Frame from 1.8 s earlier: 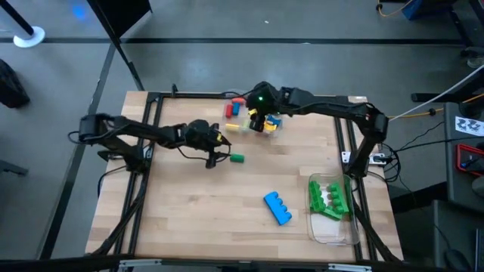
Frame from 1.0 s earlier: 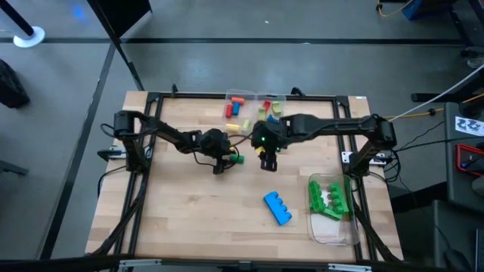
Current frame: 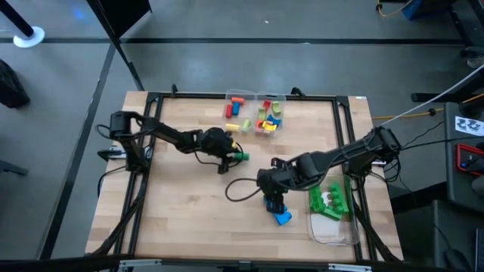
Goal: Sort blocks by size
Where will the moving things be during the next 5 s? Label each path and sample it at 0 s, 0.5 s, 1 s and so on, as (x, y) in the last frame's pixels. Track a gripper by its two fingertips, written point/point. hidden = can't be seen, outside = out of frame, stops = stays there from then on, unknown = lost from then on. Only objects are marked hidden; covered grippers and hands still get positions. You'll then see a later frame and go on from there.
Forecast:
green cylinder block: (242, 156) (239, 136) (235, 116) (233, 119) stops
robot's left gripper: (242, 156)/(241, 161) (245, 125)/(246, 131) (235, 111)/(238, 117) (234, 110)/(237, 118) (237, 115)/(240, 124) (236, 119)/(238, 128) (235, 120)/(237, 129) (239, 127)/(240, 135) (249, 147)/(246, 157) (254, 170)/(251, 179) (254, 170)/(250, 180)
robot's right gripper: (264, 196)/(265, 185) (265, 202)/(268, 192) (266, 204)/(269, 193) (265, 202)/(270, 192) (266, 207)/(272, 198) (270, 220)/(274, 210) (276, 214)/(279, 208) (278, 206)/(280, 202) (275, 200)/(277, 196) (284, 192)/(285, 188) (283, 205)/(284, 200)

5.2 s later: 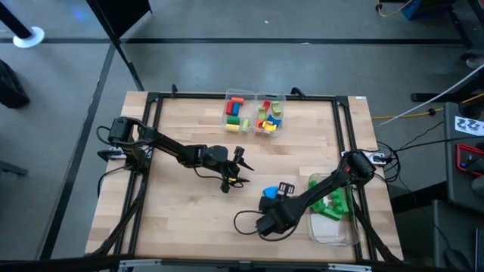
large blue studded block: (276, 199) (261, 197) (253, 189) (251, 186) (252, 185) (254, 185) (255, 184) (257, 180) (258, 177) hidden hidden
robot's left gripper: (254, 170)/(250, 180) (253, 180)/(248, 189) (247, 178)/(242, 187) (245, 175)/(239, 183) (248, 175)/(242, 182) (248, 176)/(248, 177) (253, 171)/(253, 171) (257, 161)/(257, 161) (253, 162)/(253, 162) (253, 166)/(253, 166) (253, 167)/(253, 167)
robot's right gripper: (278, 207)/(279, 203) (263, 206)/(264, 201) (256, 194)/(256, 190) (253, 193)/(253, 188) (252, 193)/(251, 189) (254, 193)/(253, 188) (262, 190)/(262, 185) (263, 183)/(265, 178) (264, 183)/(265, 178) (263, 179)/(268, 169) (270, 181)/(275, 170)

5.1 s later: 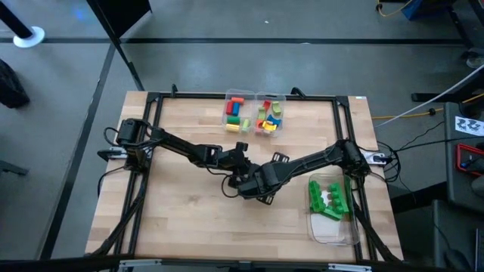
robot's left gripper: (253, 167)/(253, 167) (253, 167)/(253, 167) (253, 167)/(253, 167) (252, 167)/(252, 167) (252, 168)/(252, 169) (252, 170)/(252, 171) (253, 171)/(253, 171) (253, 171)/(253, 172) (254, 168)/(253, 173) (250, 163)/(249, 168) (235, 154)/(234, 159)

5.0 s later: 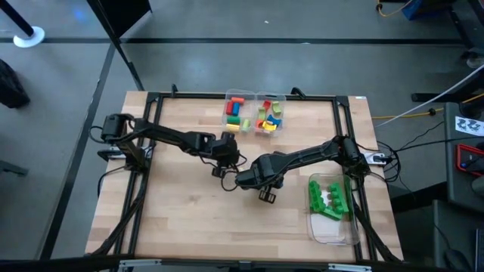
large blue studded block: hidden hidden (278, 177) (301, 189) (324, 202) (326, 205) (324, 207) (327, 222) (327, 230) stops
robot's left gripper: (235, 154)/(234, 159) (229, 146)/(228, 151) (206, 139)/(207, 144) (185, 134)/(186, 140) (180, 133)/(181, 138) (190, 137)/(191, 141) stops
robot's right gripper: (276, 179)/(276, 179) (278, 176)/(278, 176) (295, 176)/(295, 176) (329, 186)/(329, 186) (343, 206)/(343, 205) (336, 216)/(337, 216) (336, 215)/(337, 215) (342, 222)/(348, 217) (330, 194)/(334, 185) (329, 140)/(333, 130) (317, 139)/(324, 131)

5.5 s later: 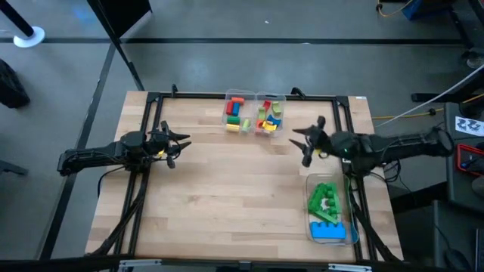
robot's right gripper: (289, 141)/(292, 132) (295, 142)/(297, 133) (297, 150)/(299, 142) (298, 154)/(299, 146) (298, 155)/(299, 147) (298, 155)/(299, 147) (298, 155)/(299, 146) (301, 152)/(302, 143) stops

